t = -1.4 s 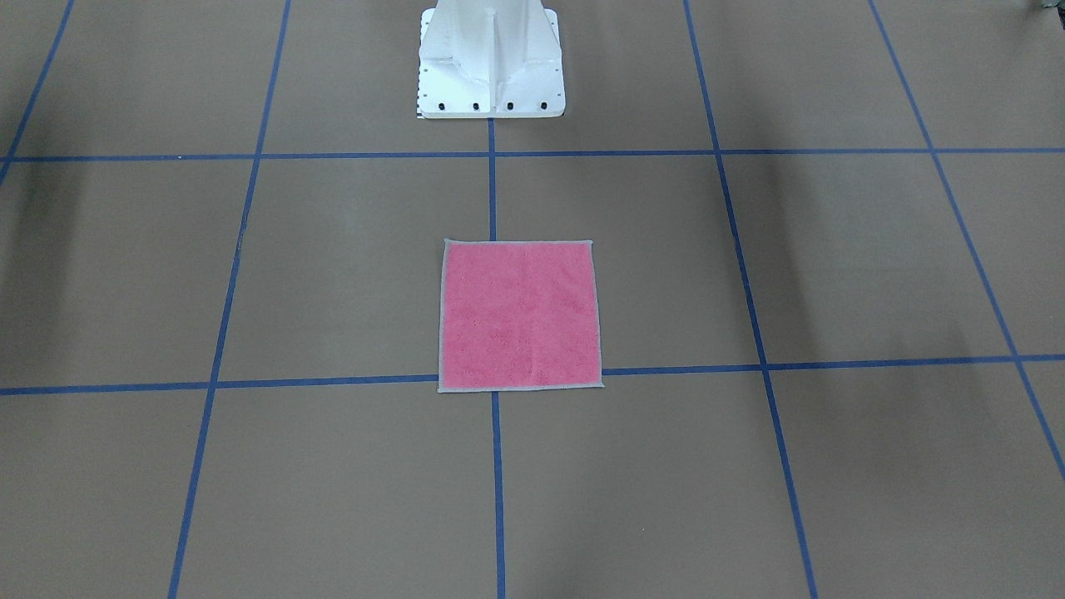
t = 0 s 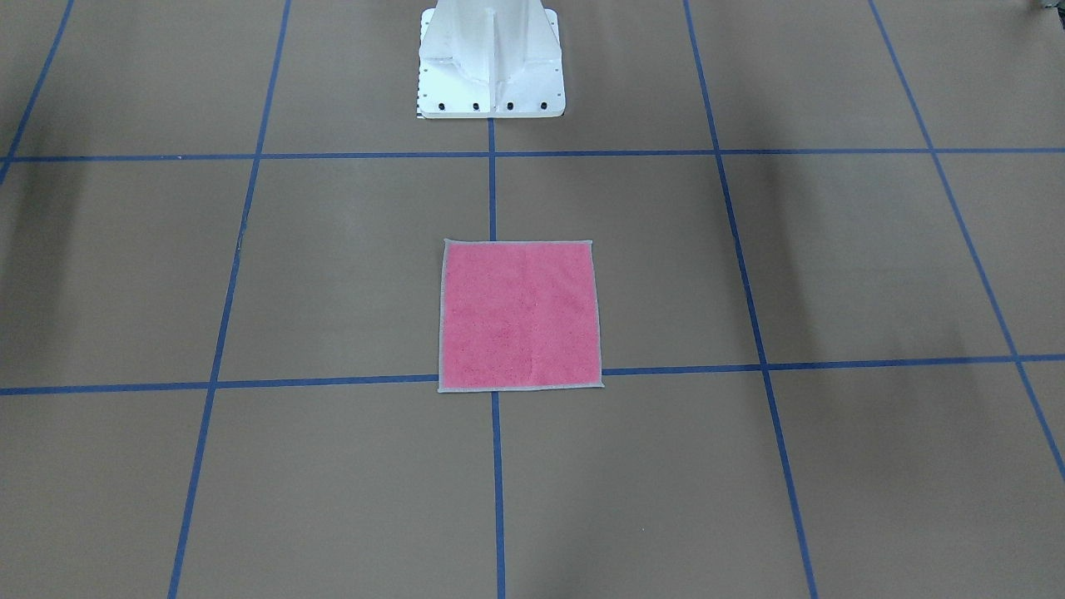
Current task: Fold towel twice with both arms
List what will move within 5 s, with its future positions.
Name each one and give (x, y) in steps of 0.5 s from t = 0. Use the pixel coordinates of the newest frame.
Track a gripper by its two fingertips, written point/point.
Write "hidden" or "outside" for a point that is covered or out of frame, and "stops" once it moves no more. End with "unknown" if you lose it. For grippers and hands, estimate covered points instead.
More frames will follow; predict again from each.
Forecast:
robot's left gripper: outside outside outside outside outside/(1061, 210) (1042, 227)/(994, 232) (909, 241)/(864, 245) (770, 232)/(726, 244) (716, 234)/(670, 244) stops
robot's right gripper: outside outside outside outside (116, 289)/(63, 282) (274, 282)/(224, 270) (395, 251)/(347, 240) (444, 230)/(399, 219) (471, 239)/(429, 223) (474, 247)/(435, 231) (472, 250)/(437, 235)

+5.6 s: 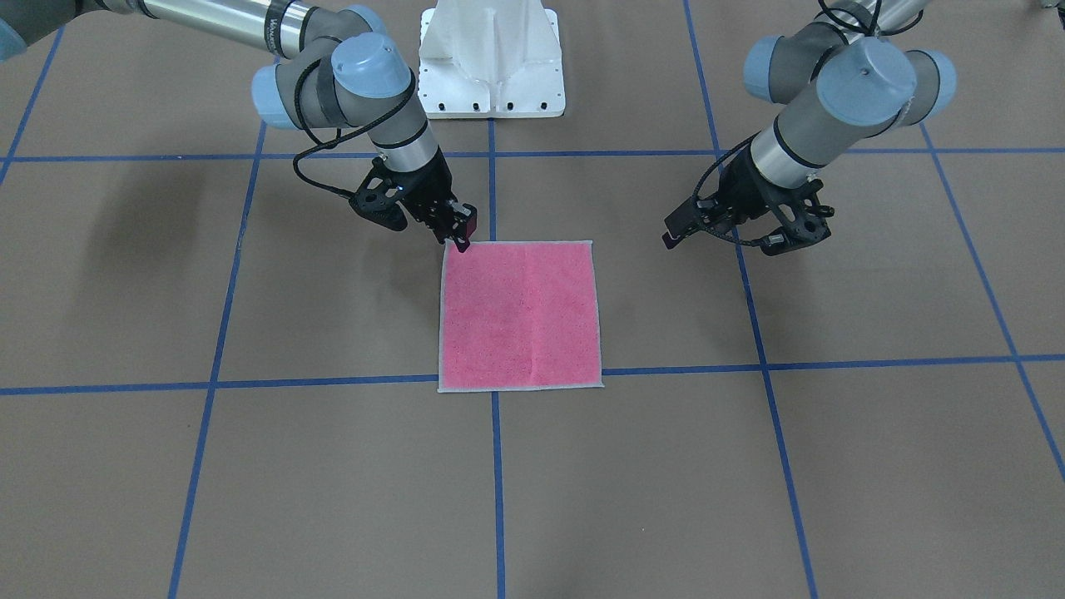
pink and grey towel: (519, 314) (519, 314) (515, 311) (508, 305) (502, 299) stops
robot's left gripper: (713, 233)/(667, 244) (711, 232)/(665, 245) (674, 234)/(632, 252) (644, 229)/(601, 246) (625, 222)/(582, 238) (605, 216)/(564, 231) (589, 220)/(553, 235) (584, 221)/(553, 234) stops
robot's right gripper: (462, 247)/(451, 243) (455, 244)/(454, 244) (446, 234)/(446, 234) (442, 217)/(442, 217) (440, 215)/(440, 215) (434, 220)/(434, 219) stops

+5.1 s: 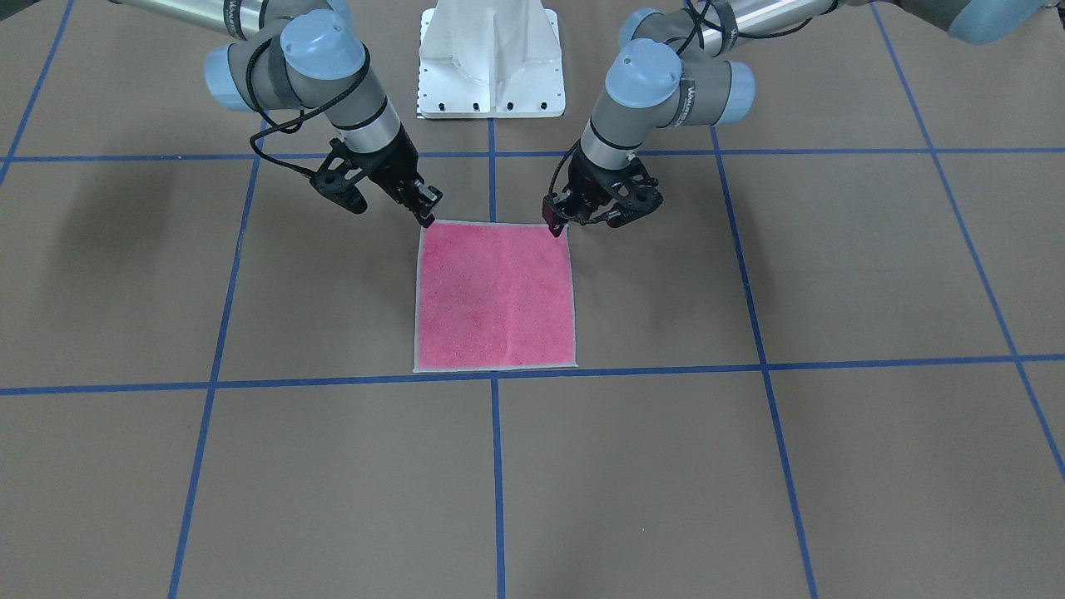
robot's left gripper: (578, 222)/(553, 233) (577, 223)/(555, 232) (574, 223)/(556, 231) (573, 222)/(555, 230) (572, 222)/(555, 229) (571, 224)/(558, 229) (561, 226)/(561, 226) (553, 220)/(553, 220) (543, 223)/(543, 223) (541, 223)/(541, 223) (539, 215)/(539, 215)

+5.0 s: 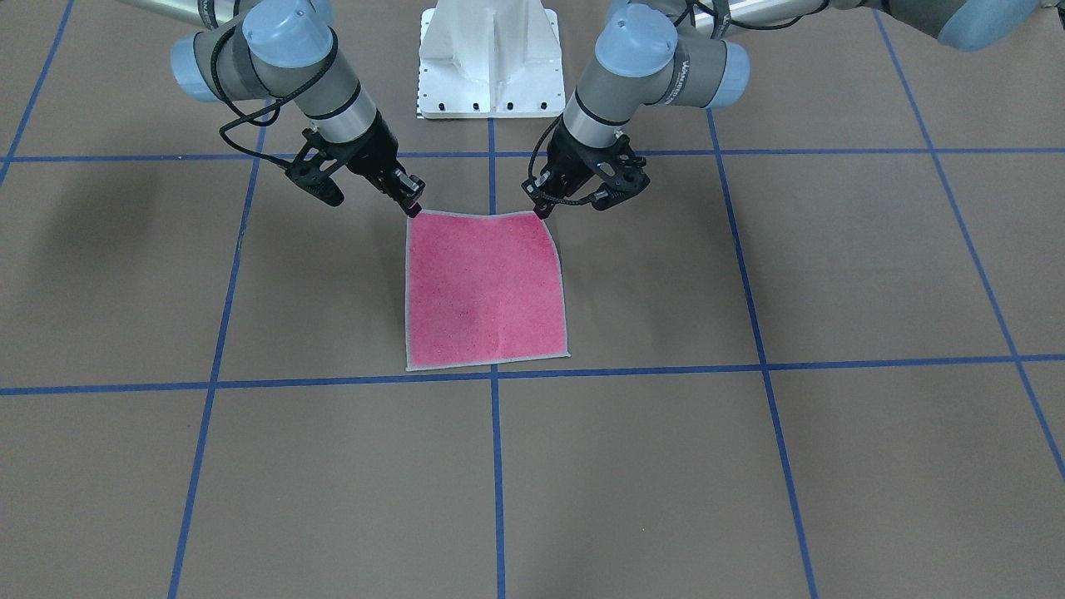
pink and grey towel: (484, 288) (481, 283) (478, 281) (478, 295) (478, 308) (478, 314) stops
robot's left gripper: (539, 215)/(539, 215) (539, 214)/(539, 214) (539, 230)/(539, 230) (536, 287)/(536, 287) (558, 323)/(558, 323) (564, 330)/(564, 330) (562, 333)/(562, 333) (558, 339)/(558, 339) (561, 342)/(561, 343) (572, 335)/(553, 352) (577, 335)/(547, 362)
robot's right gripper: (416, 213)/(416, 213) (421, 199)/(421, 198) (410, 221)/(410, 221) (414, 270)/(414, 270) (416, 304)/(416, 303) (415, 321)/(414, 321) (410, 326)/(410, 326) (408, 328)/(408, 328) (404, 329)/(404, 329) (415, 336)/(396, 320) (415, 316)/(395, 300)

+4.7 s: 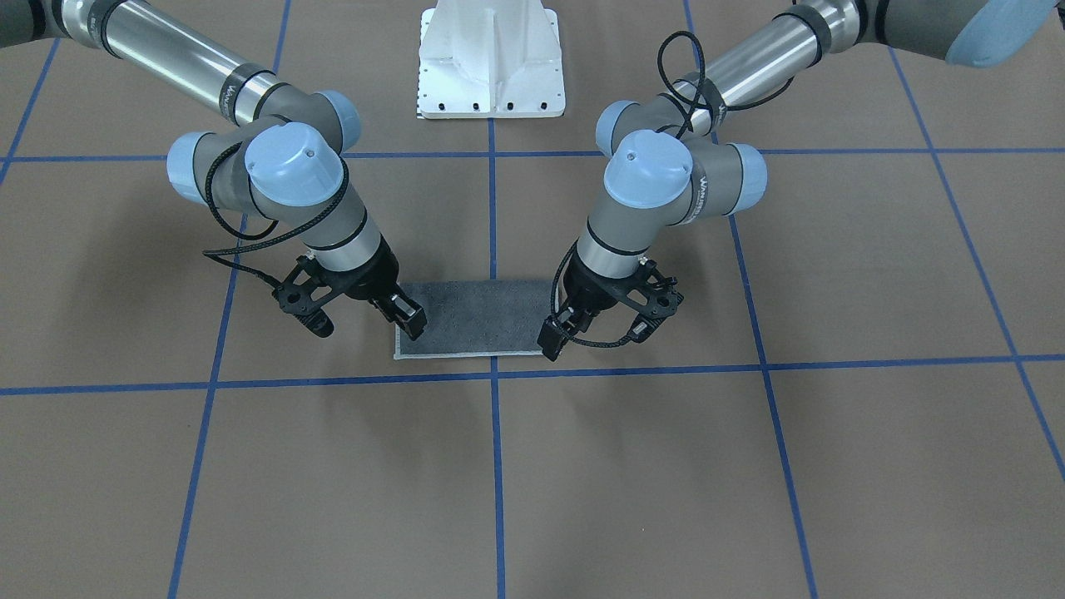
pink and grey towel: (476, 318) (476, 318) (476, 318) (476, 318) (476, 318) (478, 313) (479, 308) (481, 303) (484, 259) (486, 241) (486, 241)
robot's left gripper: (578, 331)/(549, 358) (575, 335)/(545, 362) (576, 335)/(545, 363) (575, 335)/(544, 362) (576, 335)/(545, 363) (575, 334)/(544, 362) (573, 334)/(543, 362) (571, 334)/(540, 362) (563, 325)/(531, 352) (554, 309)/(522, 337) (553, 275)/(526, 296)
robot's right gripper: (417, 332)/(396, 315) (416, 296)/(400, 279) (417, 290)/(404, 273) (412, 302)/(401, 282) (416, 297)/(404, 277) (416, 292)/(408, 279) (409, 285)/(409, 285) (424, 258)/(423, 257) (465, 187)/(465, 187) (482, 185)/(464, 167) (433, 263)/(406, 230)

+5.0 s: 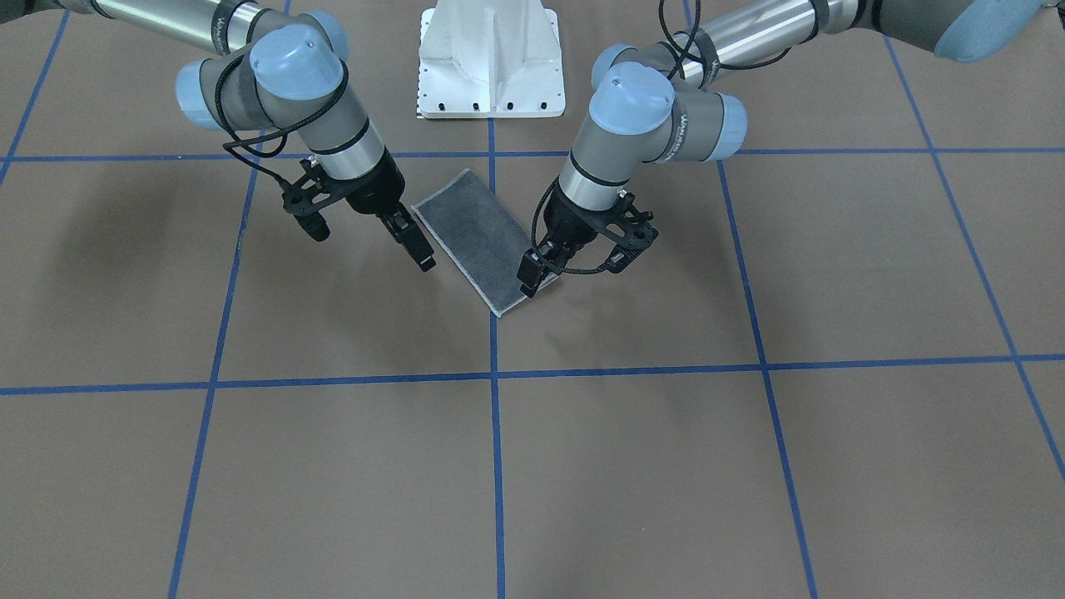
pink and grey towel: (486, 241) (486, 241) (486, 241) (486, 242) (493, 281) (498, 307) stops
robot's left gripper: (553, 274)/(527, 296) (551, 260)/(531, 275) (548, 258)/(532, 271) (538, 268)/(538, 269) (533, 309)/(532, 310) (516, 367)/(514, 368) (539, 342)/(506, 361) (556, 292)/(531, 307) (543, 258)/(520, 271) (537, 251)/(516, 263) (523, 255)/(523, 255)
robot's right gripper: (432, 264)/(405, 231) (408, 292)/(383, 257) (406, 295)/(381, 259) (405, 296)/(380, 260) (401, 299)/(376, 264) (393, 306)/(369, 269) (388, 310)/(364, 273) (387, 310)/(363, 273) (390, 305)/(366, 269) stops

